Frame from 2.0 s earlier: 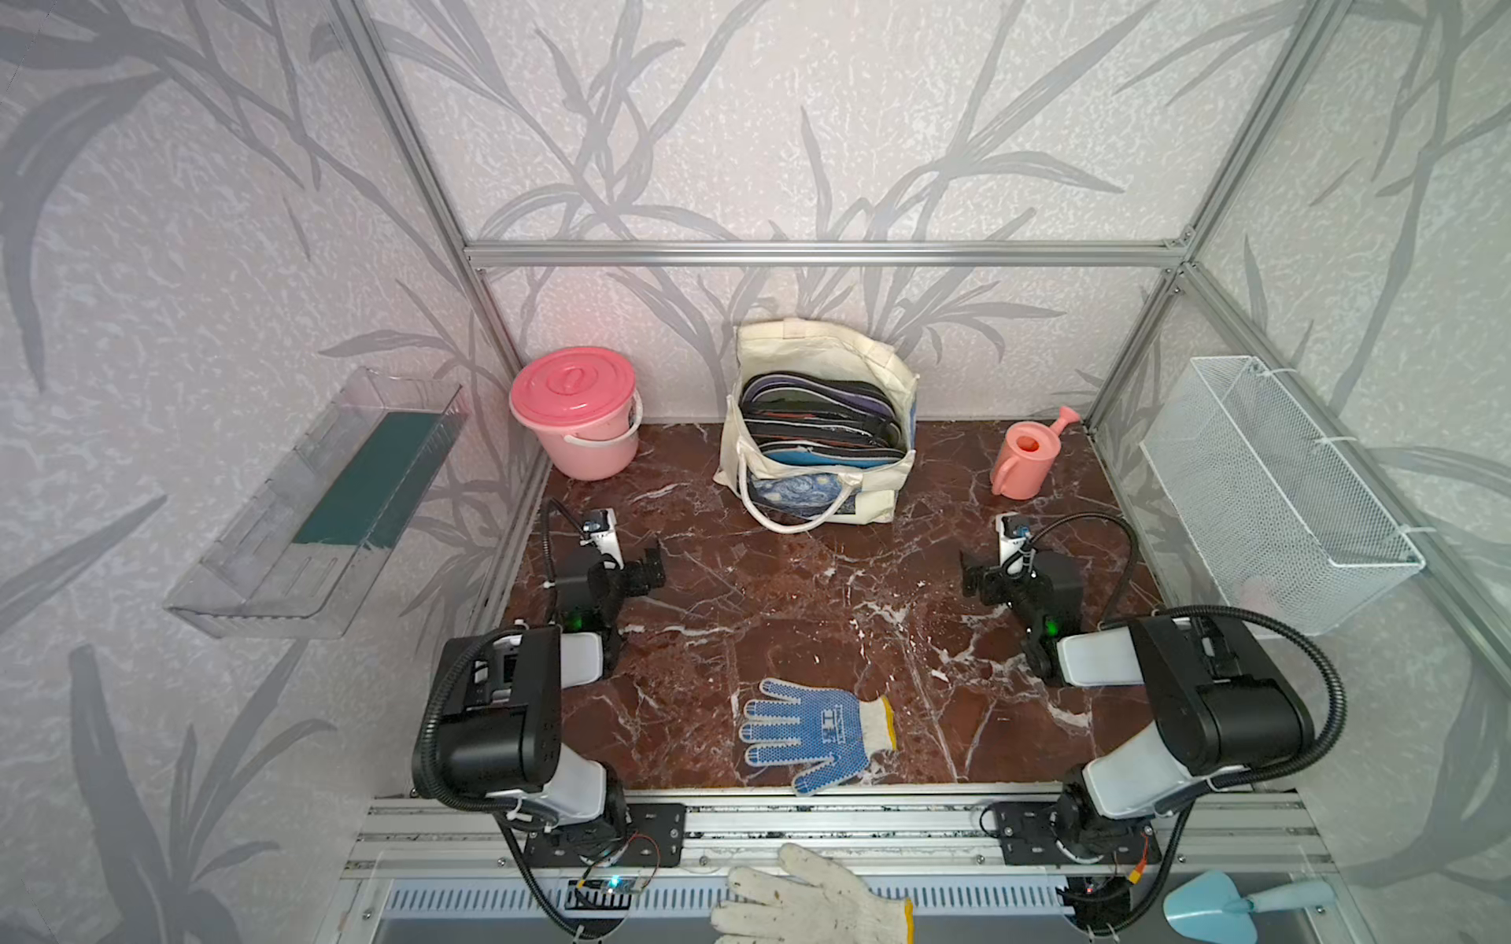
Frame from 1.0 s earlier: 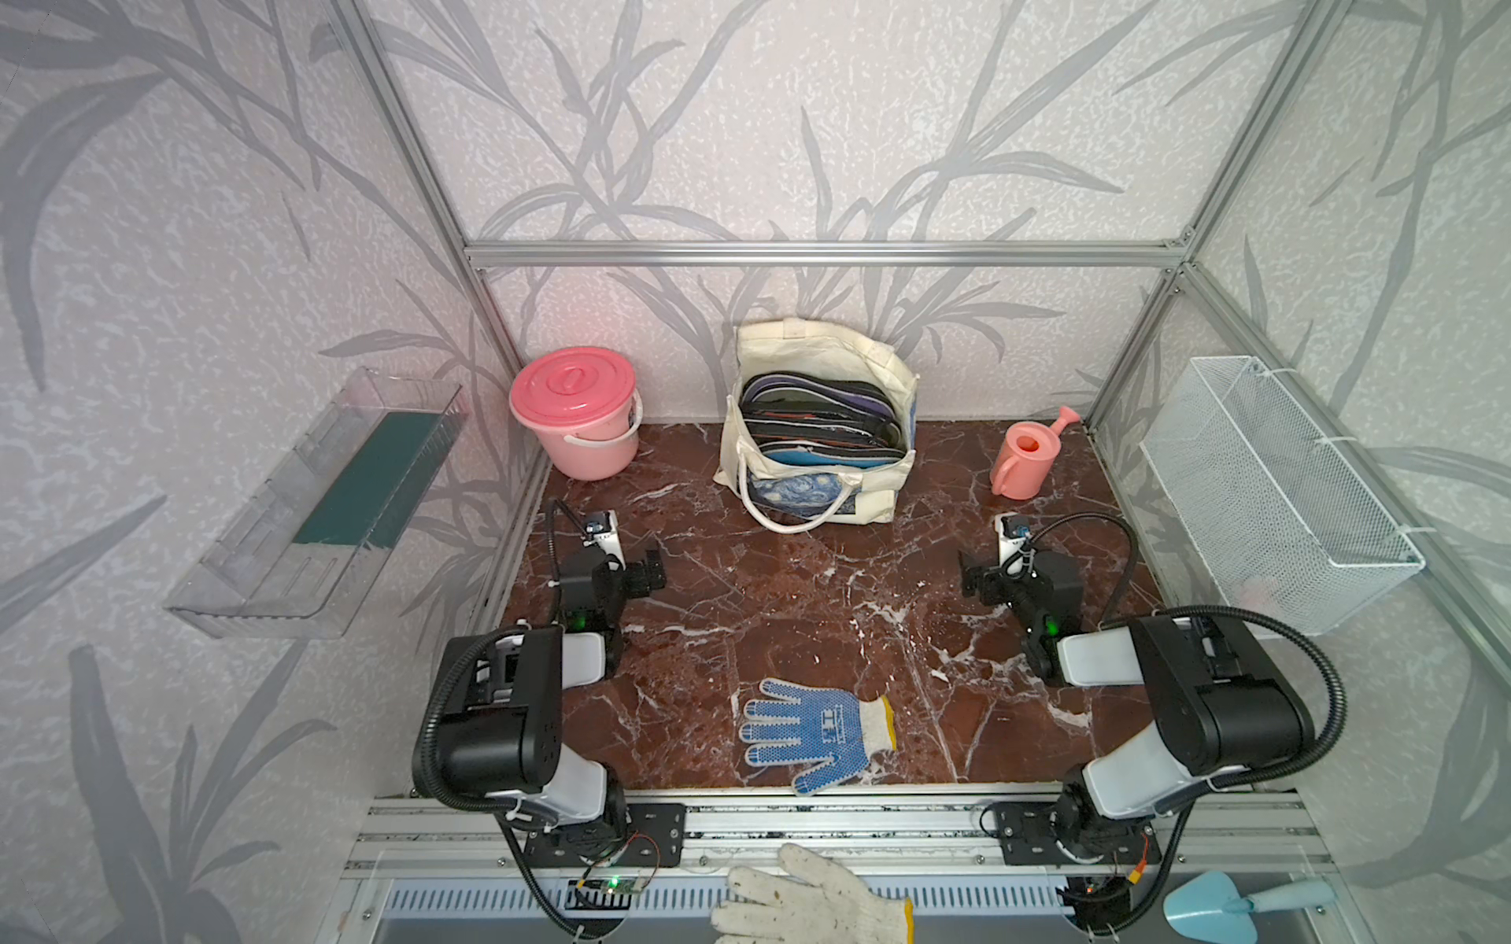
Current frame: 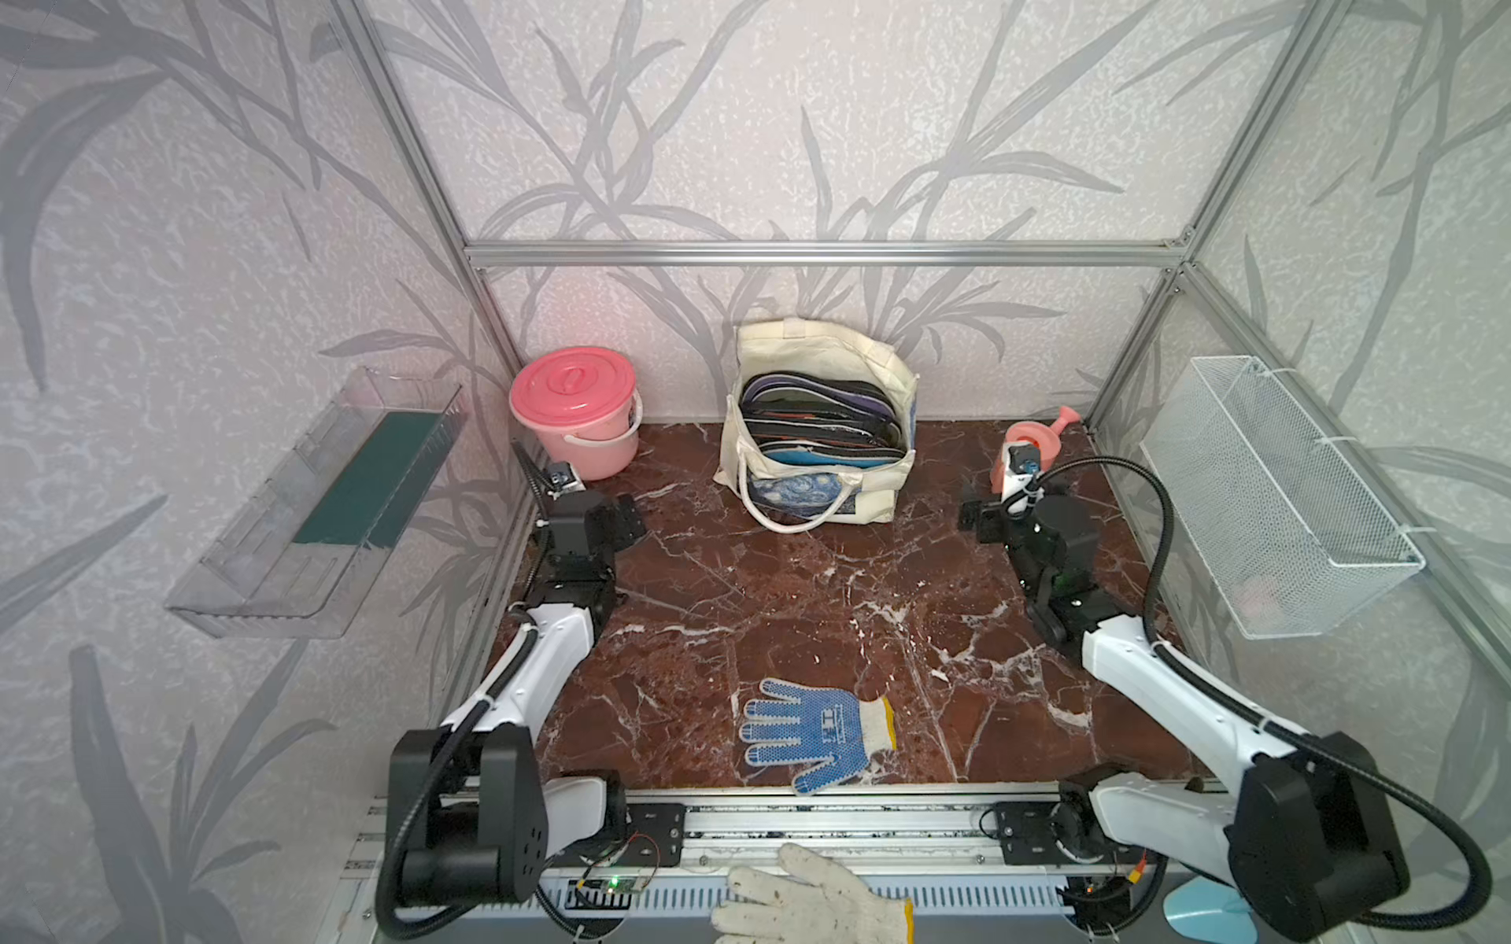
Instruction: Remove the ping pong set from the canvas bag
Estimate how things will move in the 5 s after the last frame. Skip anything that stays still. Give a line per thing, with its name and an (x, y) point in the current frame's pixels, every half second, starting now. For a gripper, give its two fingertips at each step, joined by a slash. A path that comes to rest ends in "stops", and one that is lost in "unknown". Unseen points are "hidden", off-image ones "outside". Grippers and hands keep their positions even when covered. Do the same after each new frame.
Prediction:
cream canvas tote bag: (817, 427) (817, 427) (817, 427) (817, 427) (817, 430) (819, 432) (793, 462) (760, 481) stops
blue paddle case: (822, 467) (822, 467) (822, 467) (822, 467) (826, 474) (829, 477) (768, 499) (721, 515) (718, 517) (718, 517) (707, 504)
red and black ping pong set with orange balls: (819, 451) (819, 451) (819, 451) (819, 451) (819, 455) (822, 458) (775, 481) (736, 497) (734, 493) stops
stack of black paddle cases: (822, 415) (822, 415) (822, 415) (822, 415) (817, 418) (819, 420) (794, 447) (770, 465) stops
robot's left gripper: (569, 515)/(627, 494) (592, 460)/(653, 435) (616, 480)/(677, 462) (641, 459)/(698, 440) (712, 451)/(757, 428) (758, 442)/(759, 442) (693, 440)/(694, 438) (631, 447)/(672, 416) (630, 485)/(681, 452) (670, 533)/(705, 507) (697, 506)/(697, 506)
robot's right gripper: (962, 479)/(1028, 471) (923, 418)/(989, 407) (878, 435)/(936, 427) (902, 431)/(911, 431) (892, 449)/(894, 449) (893, 456)/(895, 456) (818, 521)/(820, 521) (757, 541)/(809, 521) (831, 471)/(888, 458) (810, 472)/(843, 464) (836, 492)/(839, 491)

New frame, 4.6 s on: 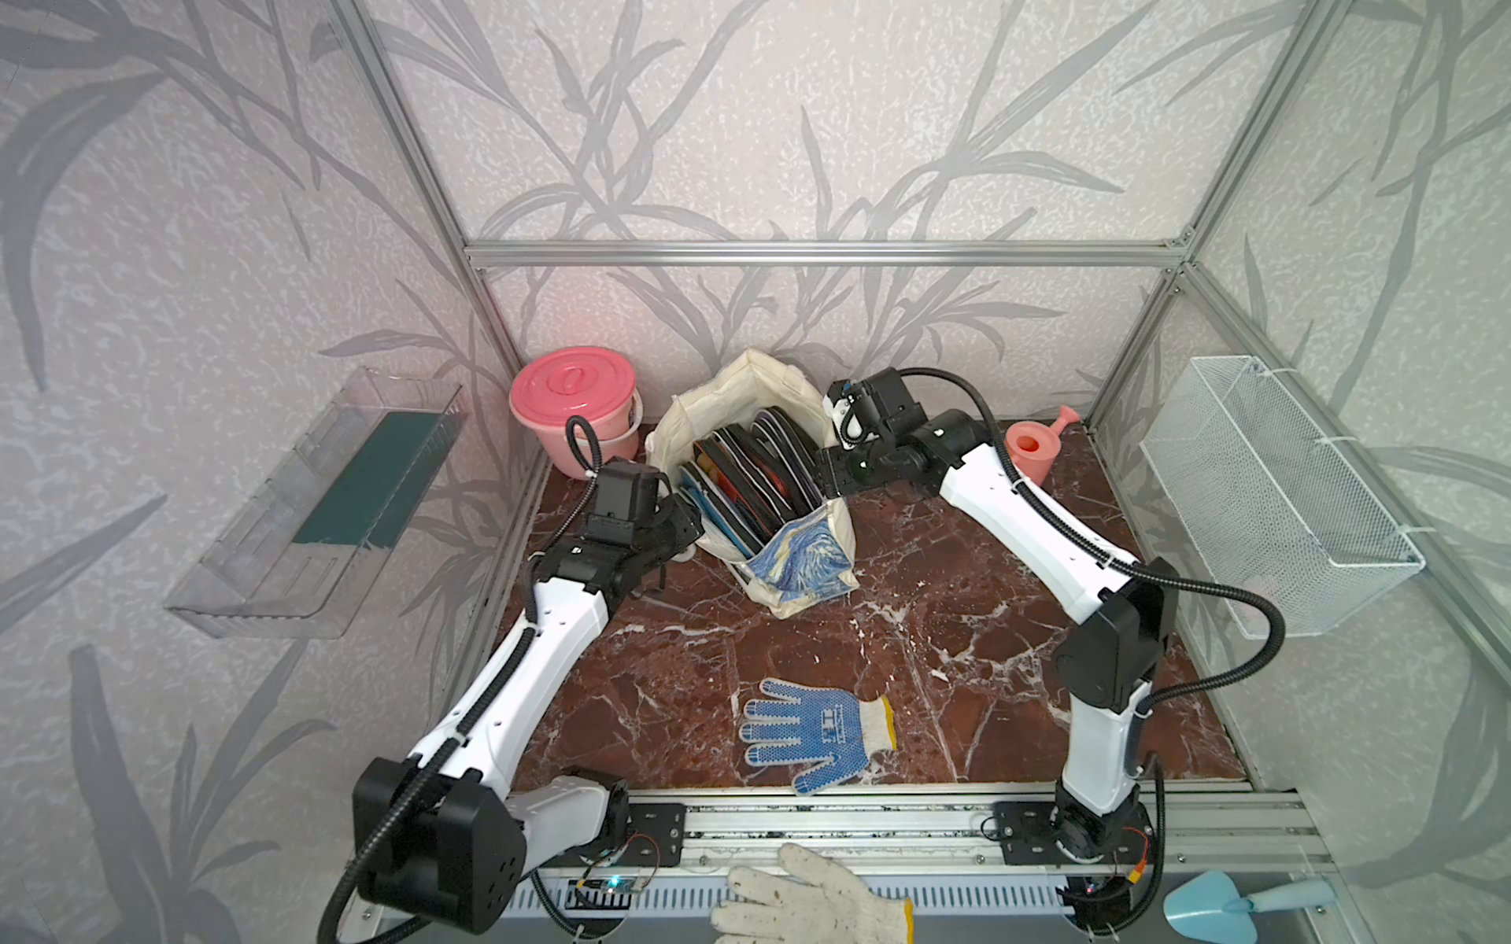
blue paddle case: (718, 517) (704, 501) (698, 493) (701, 497) stops
robot's left gripper: (681, 525)/(702, 509) (689, 499)/(689, 498) (643, 492)/(678, 460) (651, 530)/(689, 495) (697, 536)/(698, 536) (708, 558)/(708, 558) stops
robot's right gripper: (814, 478)/(846, 470) (834, 495)/(837, 494) (806, 513)/(833, 508) (801, 514)/(834, 507) (814, 527)/(816, 526) (825, 540)/(827, 540) (818, 543)/(855, 532) (749, 517)/(801, 482) (706, 538)/(738, 514) (694, 528)/(716, 513) (694, 522)/(713, 508)

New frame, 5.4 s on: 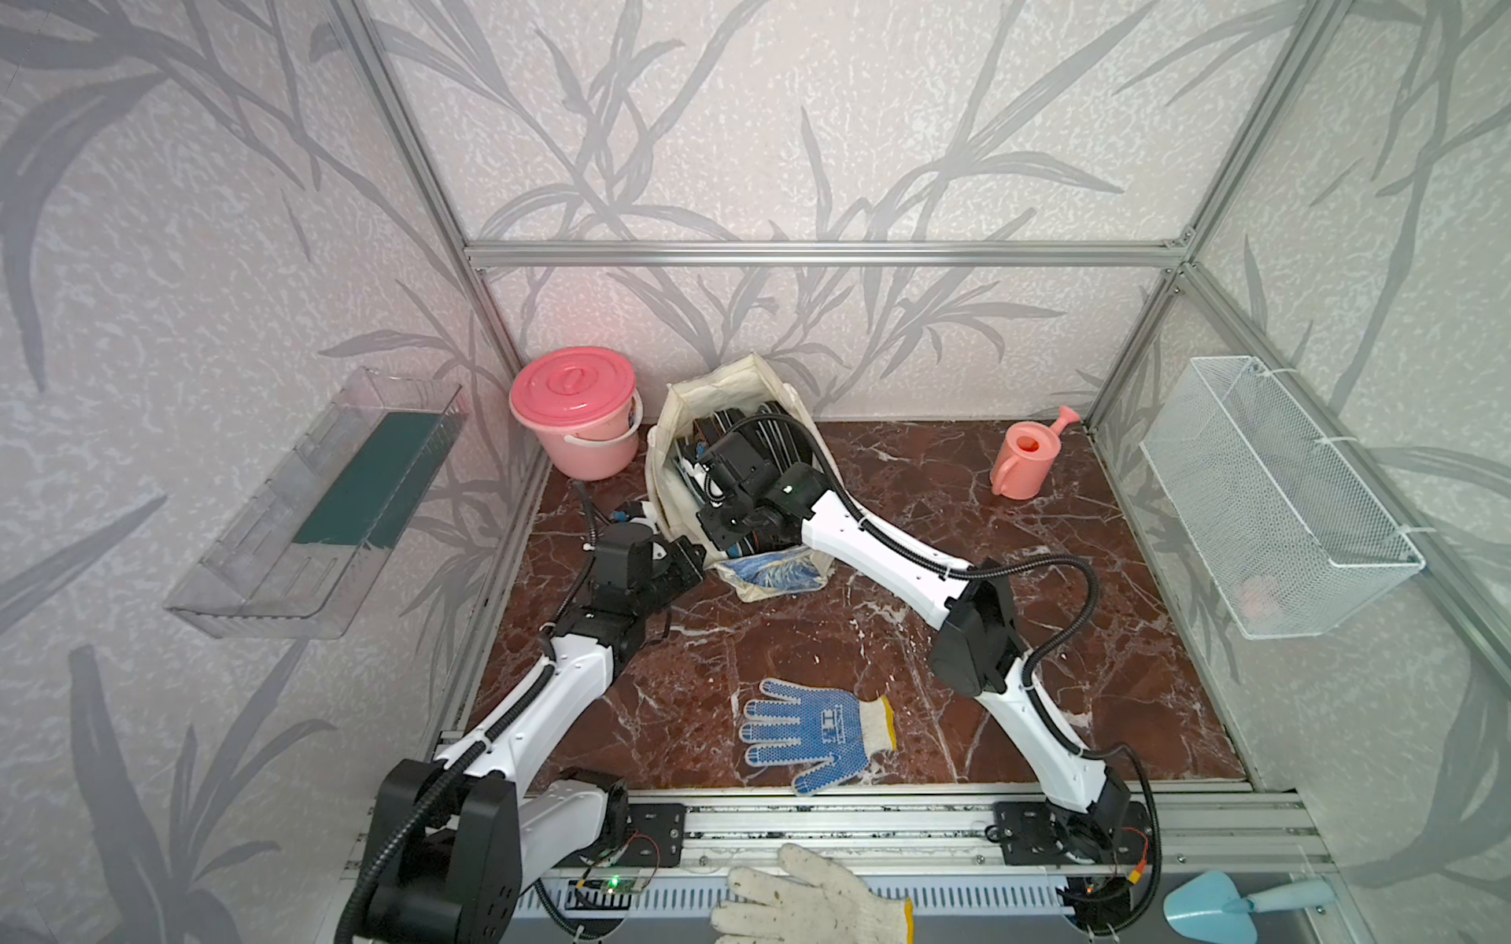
blue paddle case: (708, 503) (711, 498) (715, 491) (773, 442) (831, 392) (904, 406) (897, 454) (873, 457) (848, 461) (833, 463) (833, 463)
robot's left gripper: (705, 547)/(705, 547) (703, 547)/(703, 547) (698, 548)/(698, 548) (691, 546)/(691, 546) (686, 543)/(686, 543) (673, 547)/(673, 547) (656, 548)/(656, 548) (653, 548)/(653, 548) (649, 548)/(649, 548) (648, 547)/(648, 547) (627, 555)/(658, 532)
robot's right gripper: (712, 518)/(717, 515) (716, 513)/(720, 510) (722, 499)/(727, 496) (755, 453)/(760, 451) (845, 394)/(850, 392) (930, 416)/(934, 416) (912, 462)/(916, 463) (892, 477)/(896, 478) (848, 486)/(851, 488) (835, 482)/(845, 487) (832, 472)/(874, 486)

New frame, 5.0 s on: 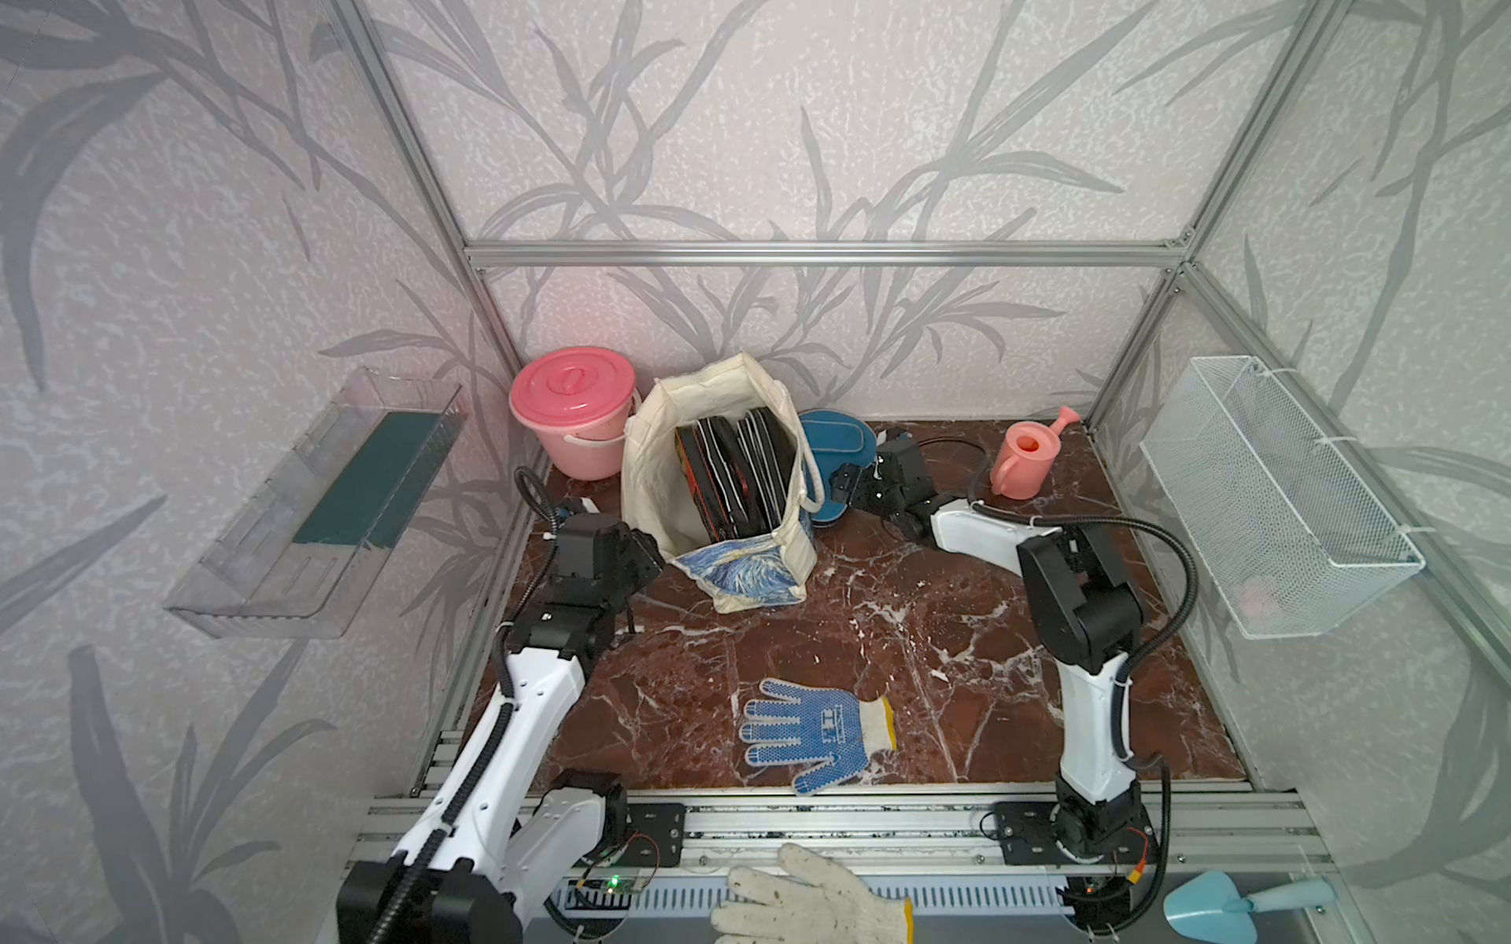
robot's left gripper: (631, 554)/(656, 535) (615, 545)/(655, 510) (656, 526)/(657, 525) (660, 528)/(662, 526) (671, 548)/(673, 547) (673, 545)/(675, 544) stops
robot's right gripper: (832, 476)/(873, 490) (794, 428)/(844, 421) (712, 455)/(738, 441) (783, 508)/(785, 507) (847, 539)/(849, 538) (794, 483)/(844, 455) (696, 503)/(737, 473) (682, 516)/(713, 494) (687, 520)/(712, 503) (693, 513)/(716, 498) (700, 505)/(713, 496)

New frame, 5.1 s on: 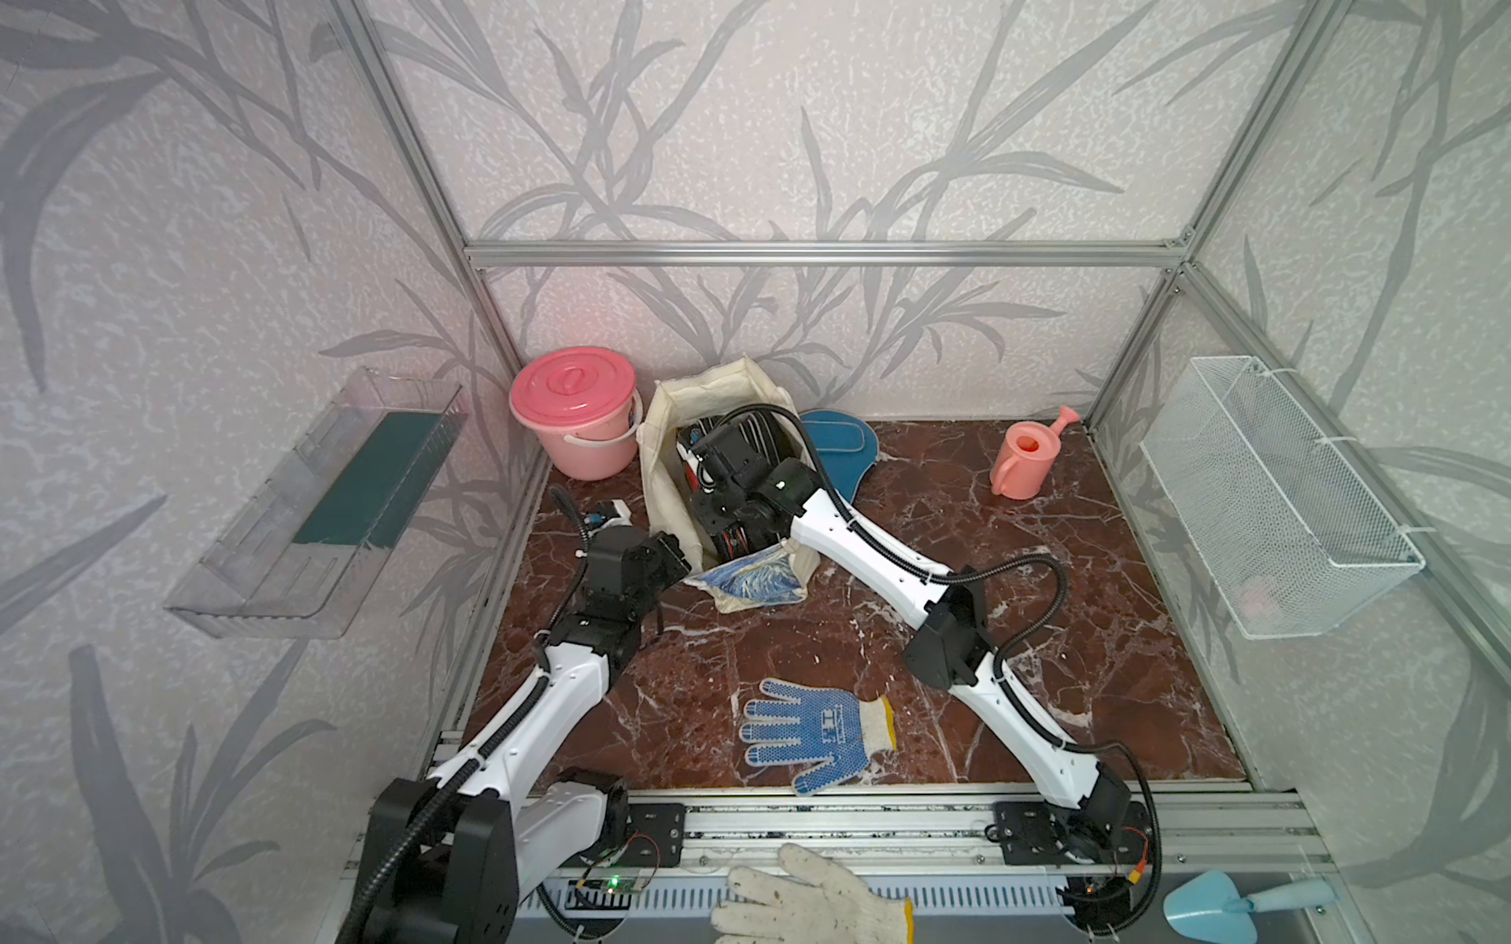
red and black ping pong set with orange balls: (706, 493) (706, 493) (708, 491) (713, 485) (723, 470) (750, 438) (799, 400) (851, 379) (861, 416) (871, 398) (864, 419)
robot's right gripper: (705, 501)/(711, 497) (708, 497)/(711, 495) (716, 499)/(718, 497) (723, 489)/(725, 488) (734, 461)/(736, 459) (766, 417)/(769, 416) (824, 369)/(826, 368) (865, 354)/(868, 354) (879, 402)/(881, 403) (876, 373)/(877, 374) (872, 405)/(873, 406)

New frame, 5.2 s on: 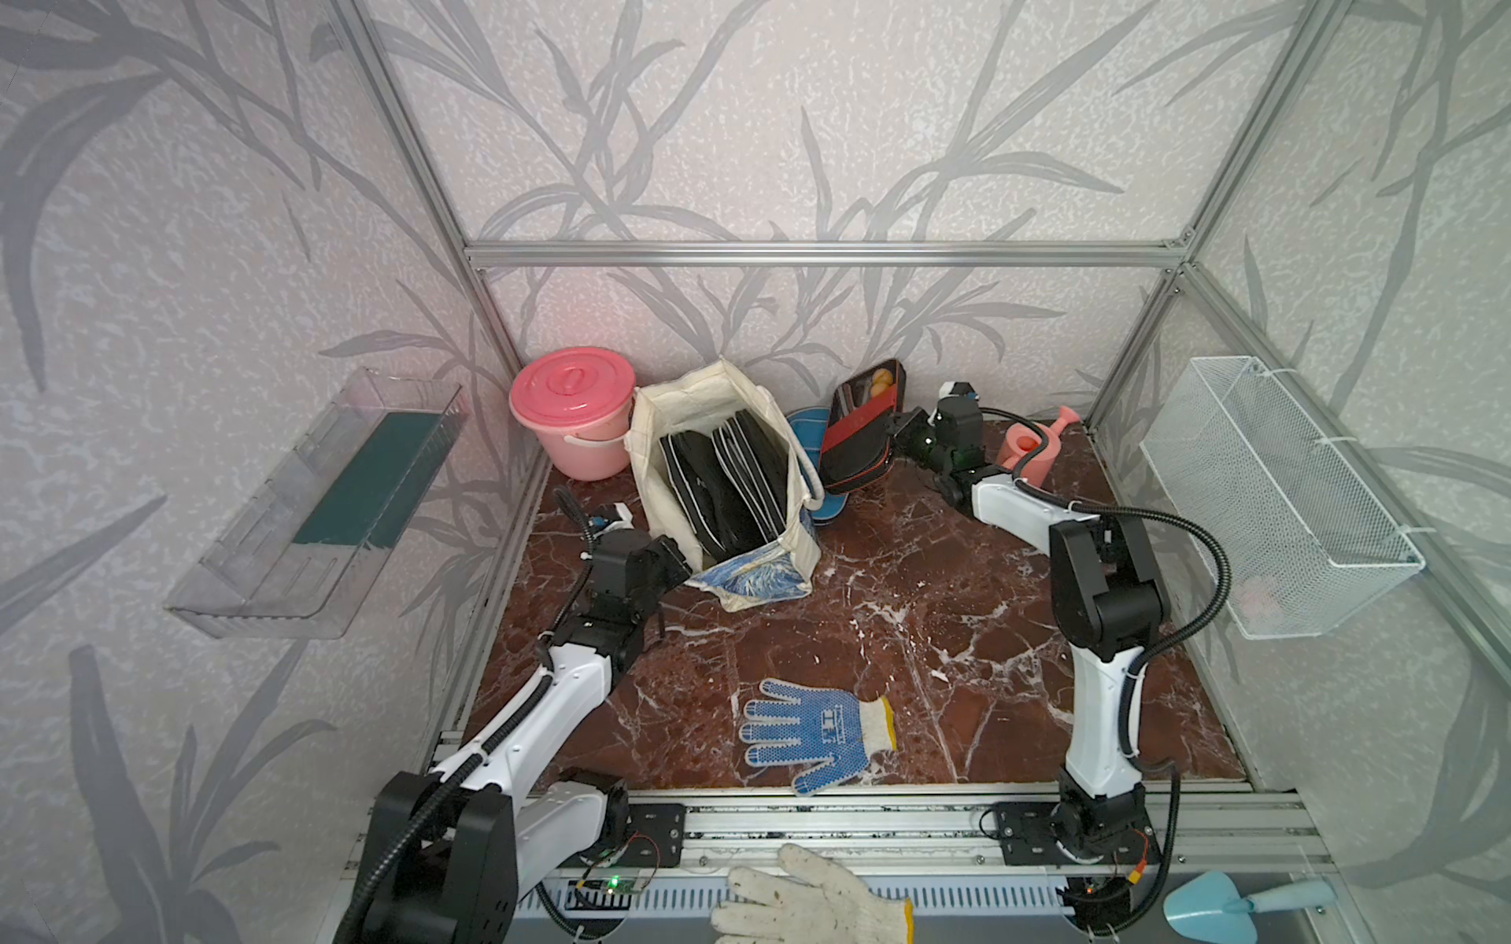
red and black ping pong set with orange balls: (862, 427) (867, 442) (869, 453) (878, 460) stops
robot's right gripper: (888, 416)/(889, 418) (901, 453)/(902, 455) (901, 476)/(902, 477) (889, 479)/(913, 500) (893, 444)/(927, 467) (808, 413)/(853, 410) (725, 442)/(763, 417) (710, 474)/(735, 456) (731, 481)/(752, 466) (740, 480)/(759, 467) (744, 480)/(756, 471)

